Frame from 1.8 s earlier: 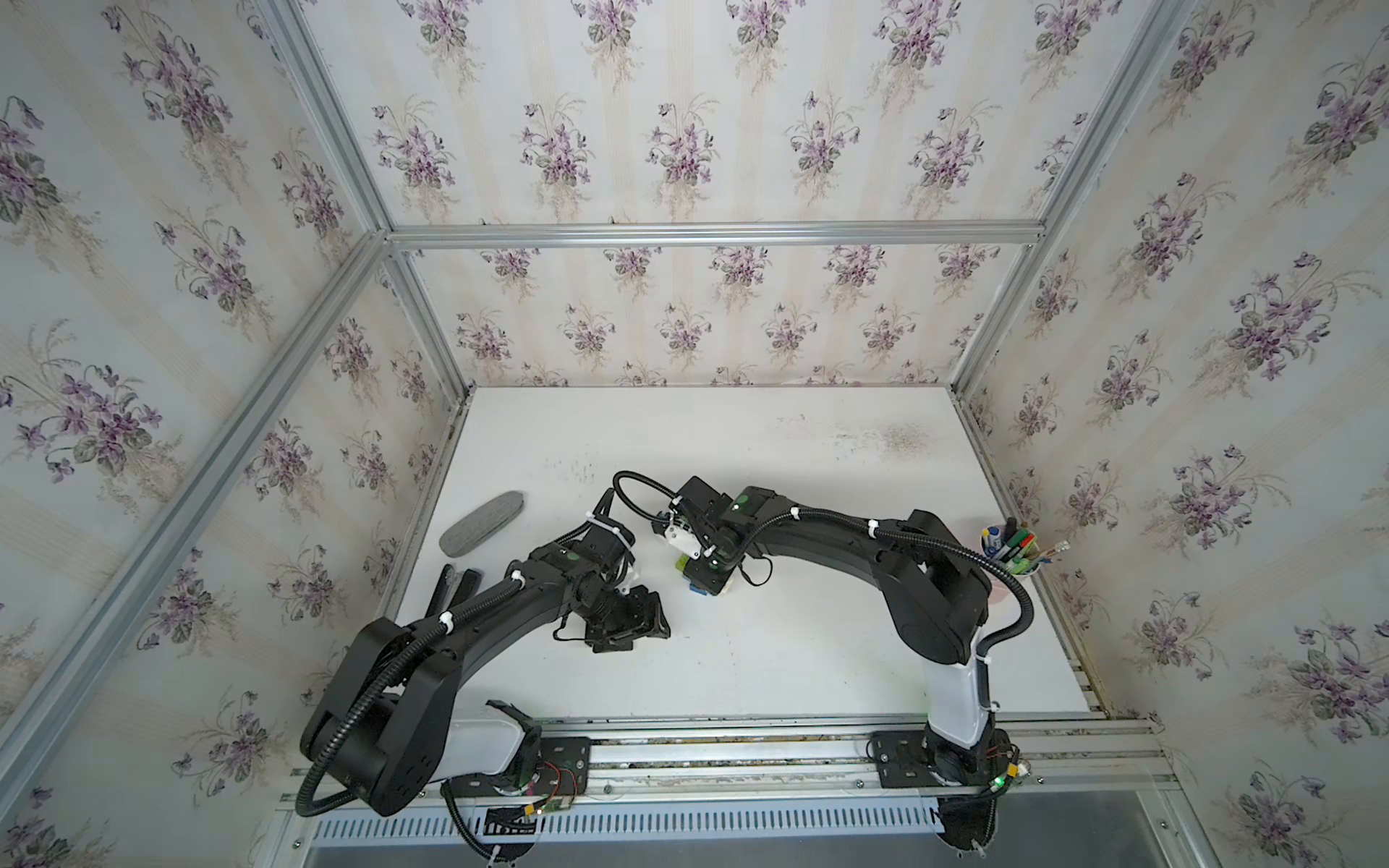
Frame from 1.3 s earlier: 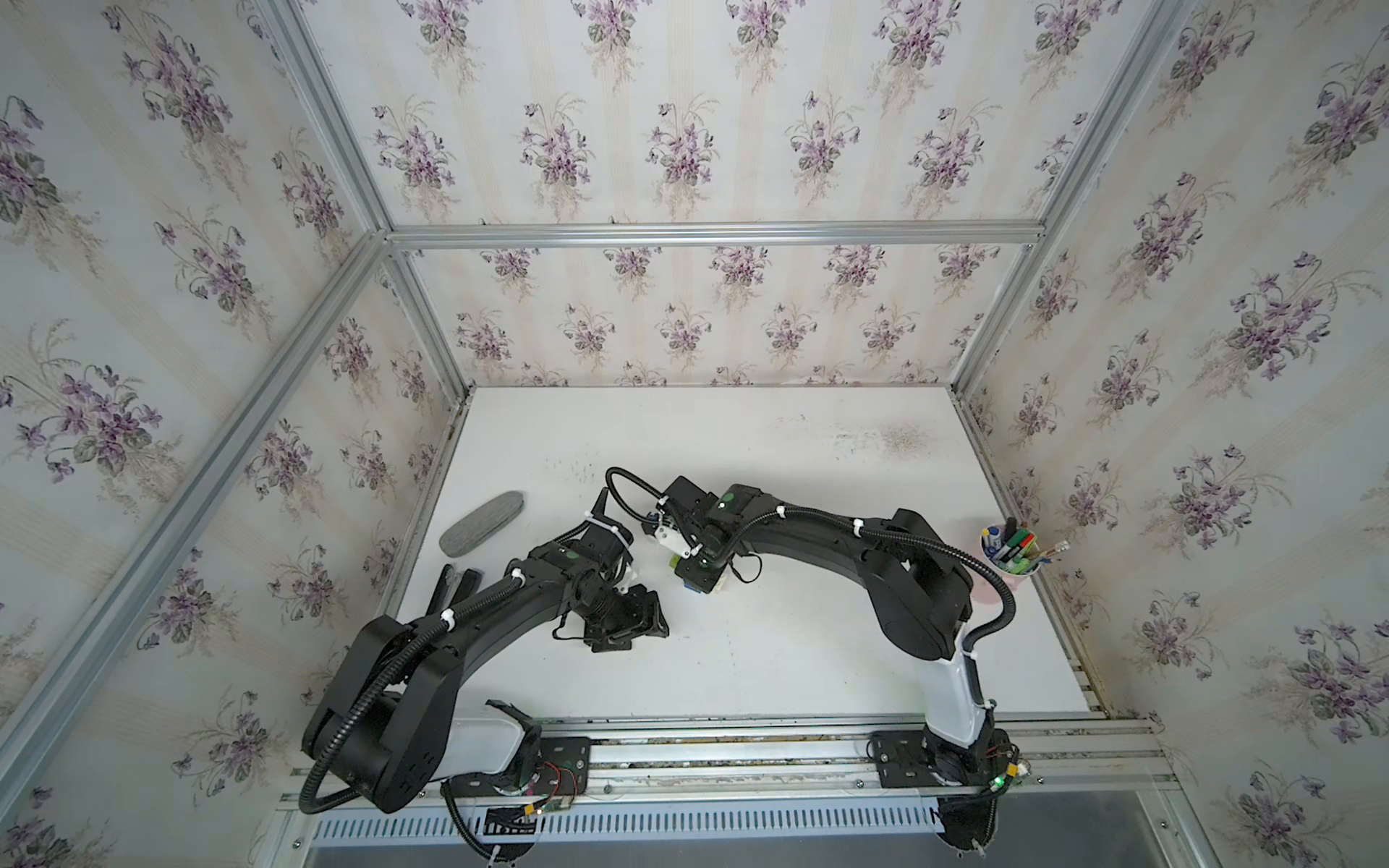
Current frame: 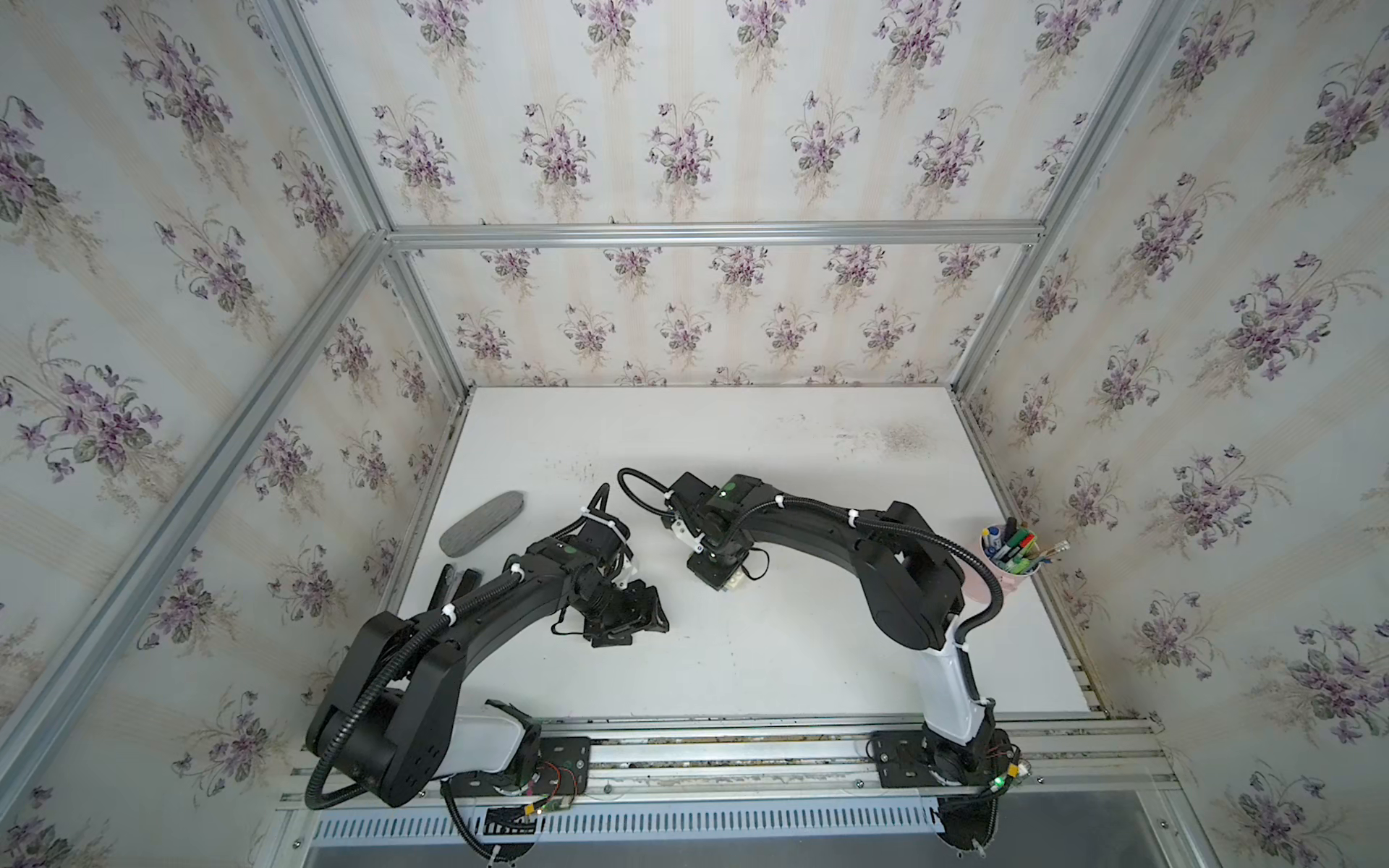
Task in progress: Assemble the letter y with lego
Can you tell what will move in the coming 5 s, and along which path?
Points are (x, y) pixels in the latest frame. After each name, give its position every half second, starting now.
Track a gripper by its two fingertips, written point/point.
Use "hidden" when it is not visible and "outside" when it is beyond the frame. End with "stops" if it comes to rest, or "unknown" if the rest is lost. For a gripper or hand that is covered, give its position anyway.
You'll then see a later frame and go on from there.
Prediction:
green, light blue and white lego piece: (721, 571) (759, 562) (768, 556) stops
red and blue lego piece: hidden (710, 525) (710, 525) (710, 525) (710, 525) (710, 525) (710, 525) (708, 534) (688, 569) stops
robot's left gripper: (633, 640)/(667, 628) (646, 601)/(680, 590) (650, 579)/(684, 568) (646, 583)/(681, 571) (641, 568)/(676, 558) (633, 576)/(669, 566) (627, 581)/(664, 571) (619, 582)/(655, 571) stops
robot's right gripper: (709, 578)/(718, 566) (757, 564)/(769, 555) (757, 559)/(773, 549) (747, 533)/(771, 520) (715, 512)/(744, 503) (696, 513)/(724, 506) (696, 520)/(718, 515) (697, 529)/(711, 525) (680, 568)/(692, 558) (674, 572)/(687, 557) (682, 543)/(702, 525)

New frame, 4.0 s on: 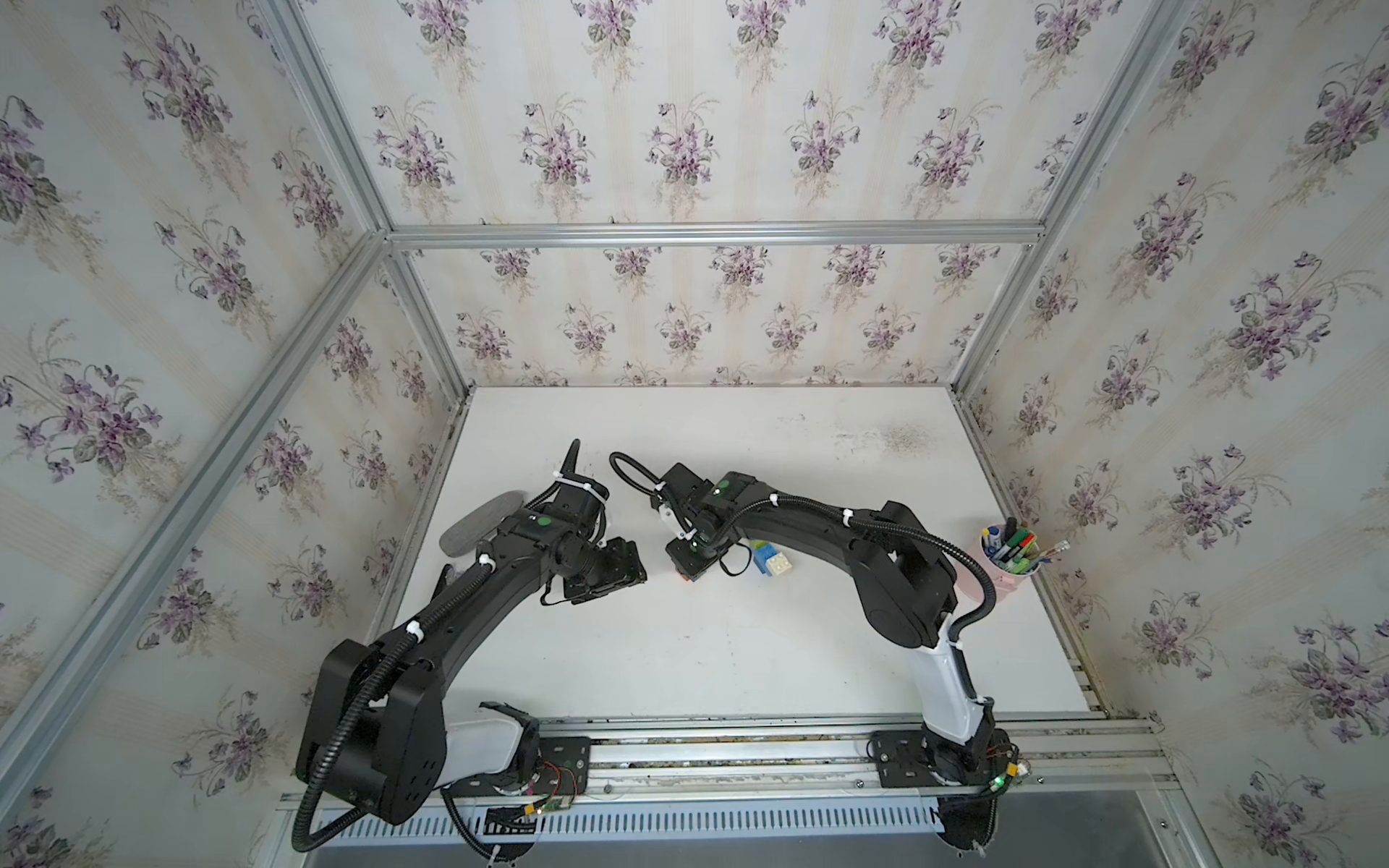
robot's left gripper: (609, 590)/(645, 577) (608, 591)/(644, 579) (611, 588)/(647, 576) (628, 581)/(664, 570) (630, 584)/(666, 573) (630, 584)/(666, 574) (634, 582)/(669, 572) (644, 581)/(678, 571) stops
robot's right gripper: (680, 568)/(692, 558) (674, 572)/(687, 557) (682, 543)/(702, 525) (750, 549)/(780, 538) (753, 560)/(774, 552) (756, 561)/(769, 556) (749, 546)/(763, 541) (742, 548)/(756, 542) stops

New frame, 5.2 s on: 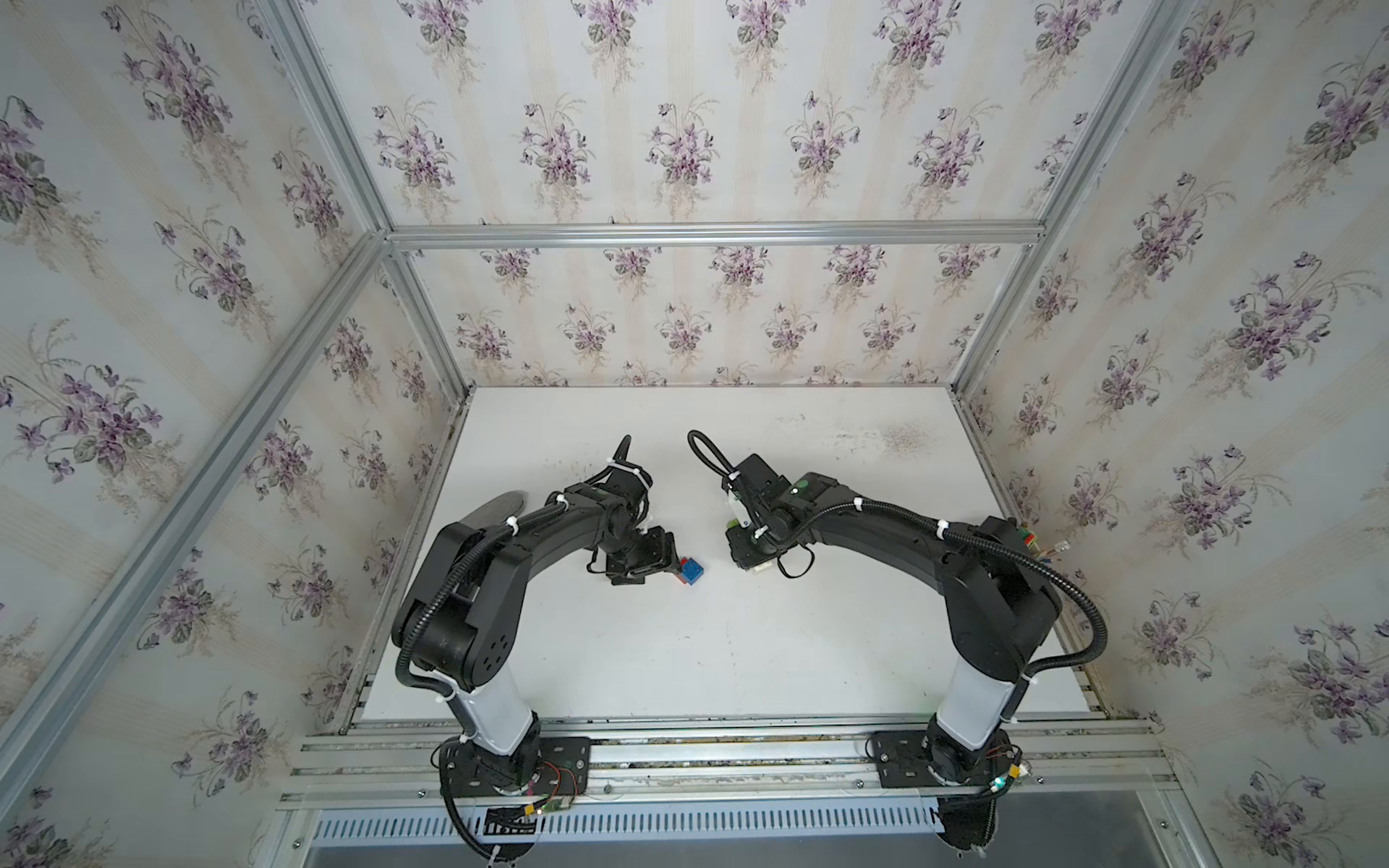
green, light blue and white lego piece: (747, 547) (722, 551) (707, 553) stops
robot's right gripper: (735, 555)/(749, 548) (709, 565)/(721, 556) (695, 565)/(707, 555) stops

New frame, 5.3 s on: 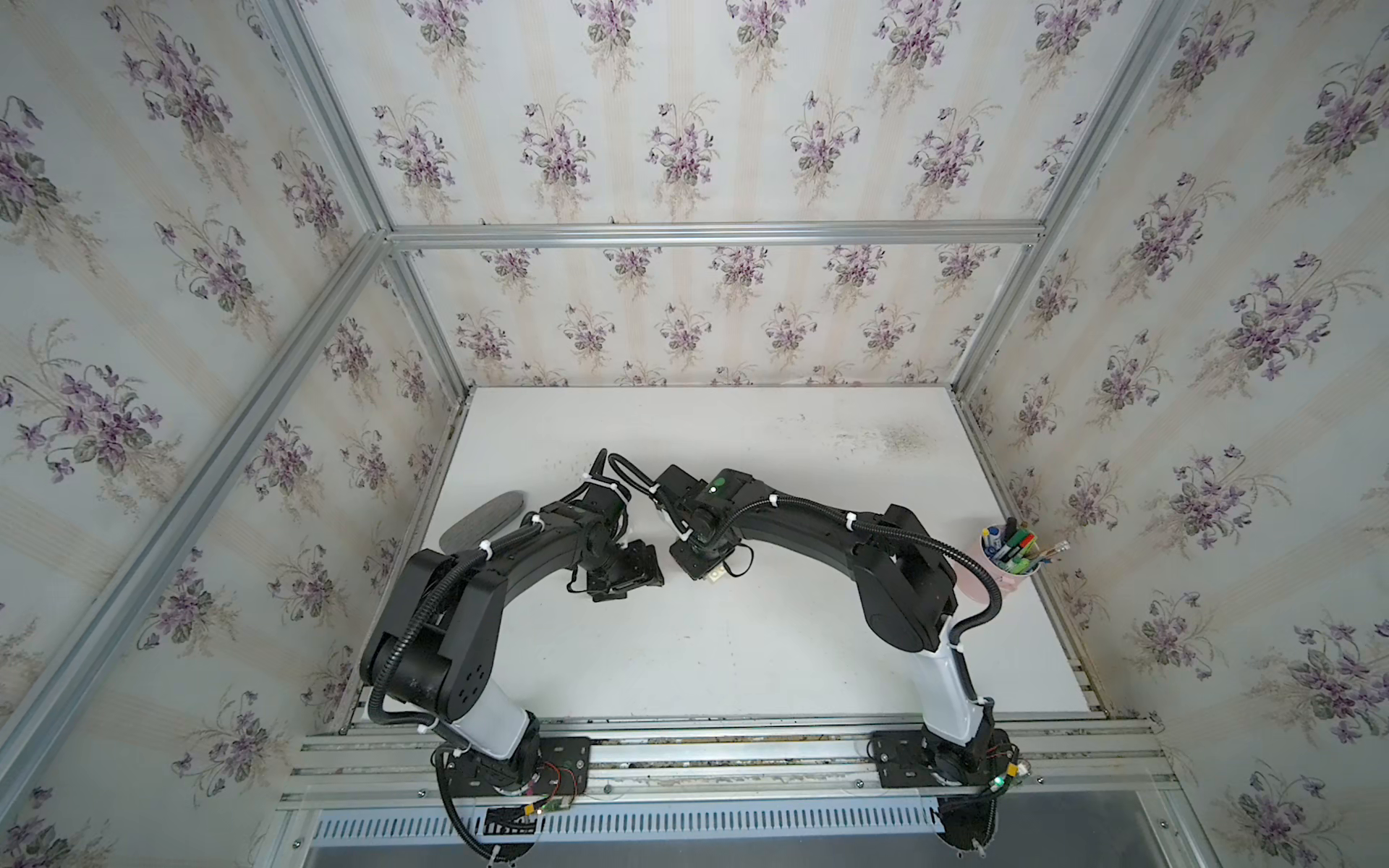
green, light blue and white lego piece: (701, 562) (710, 553) (718, 556) (710, 573) (708, 579) (711, 589) (715, 590) stops
small blue lego brick: hidden hidden (708, 562) (697, 582) (692, 588) (697, 590) stops
red and blue lego piece: hidden (688, 551) (690, 556) (677, 579) (673, 586) (681, 578) stops
robot's right gripper: (692, 567)/(704, 556) (695, 557)/(708, 549) (703, 564)/(714, 557) (693, 586)/(703, 580) (690, 594)/(699, 589) (692, 594)/(704, 588) (697, 585)/(714, 578) (701, 568)/(723, 559) (712, 570)/(736, 559) (712, 615)/(740, 601) (715, 608)/(743, 595)

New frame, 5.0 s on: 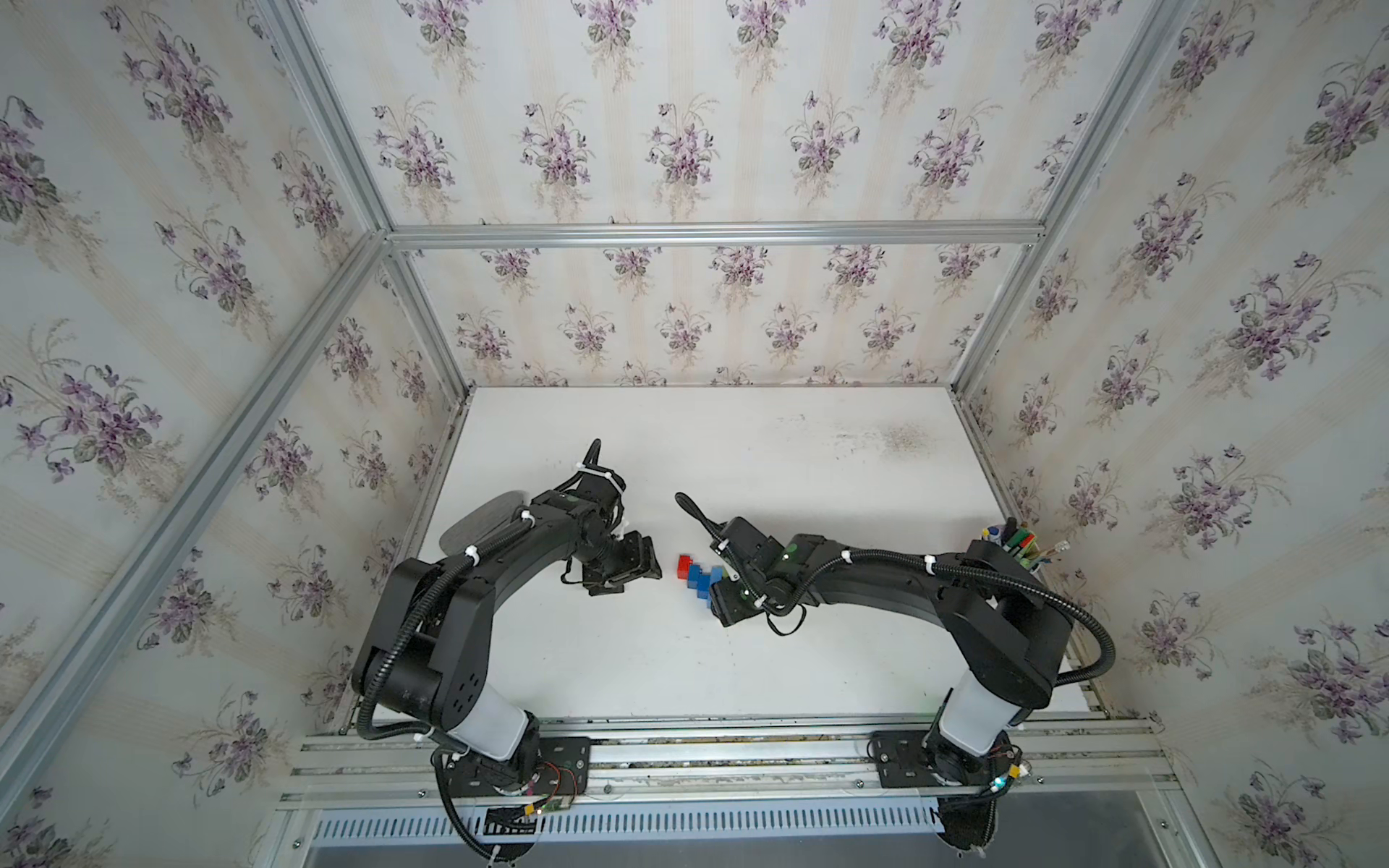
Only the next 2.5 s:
red and blue lego piece: (688, 571) (691, 586) (700, 596) stops
robot's left gripper: (626, 588)/(661, 575) (625, 589)/(660, 576) (623, 591)/(659, 578) (616, 569)/(665, 553) (575, 486)/(629, 479) (516, 513)/(571, 509)
robot's right gripper: (715, 608)/(743, 595) (737, 584)/(766, 575) (736, 568)/(764, 559) (752, 536)/(787, 530) (830, 448)/(881, 458) (885, 479)/(940, 492)

